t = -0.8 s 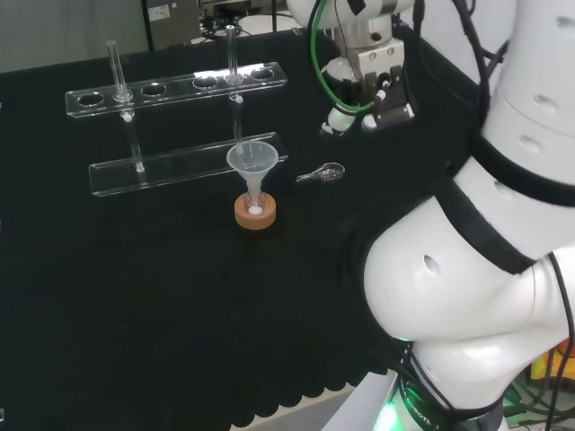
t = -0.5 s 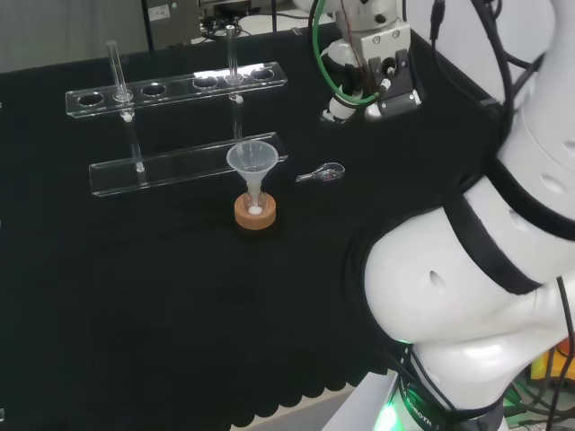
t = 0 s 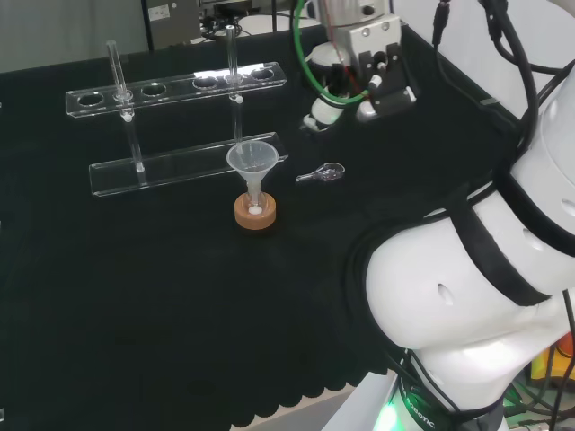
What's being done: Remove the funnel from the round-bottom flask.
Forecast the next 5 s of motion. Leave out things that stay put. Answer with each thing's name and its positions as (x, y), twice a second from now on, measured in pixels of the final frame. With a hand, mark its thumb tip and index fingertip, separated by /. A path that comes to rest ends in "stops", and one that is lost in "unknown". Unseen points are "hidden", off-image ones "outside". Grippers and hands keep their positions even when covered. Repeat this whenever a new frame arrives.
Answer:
translucent plastic funnel: (253, 165) (253, 165) (253, 165) (253, 165) (253, 165) (253, 165) (253, 165) (254, 165) (254, 165) (254, 164) (257, 146)
five-fingered robot hand: (305, 127)/(310, 81) (271, 151)/(274, 98) (255, 162)/(256, 108) (247, 170)/(244, 118) (246, 176)/(242, 125) (246, 181)/(242, 131) (246, 186)/(242, 138) (248, 187)/(244, 145) (251, 186)/(247, 153) (254, 186)/(250, 161) (257, 168)/(253, 145)

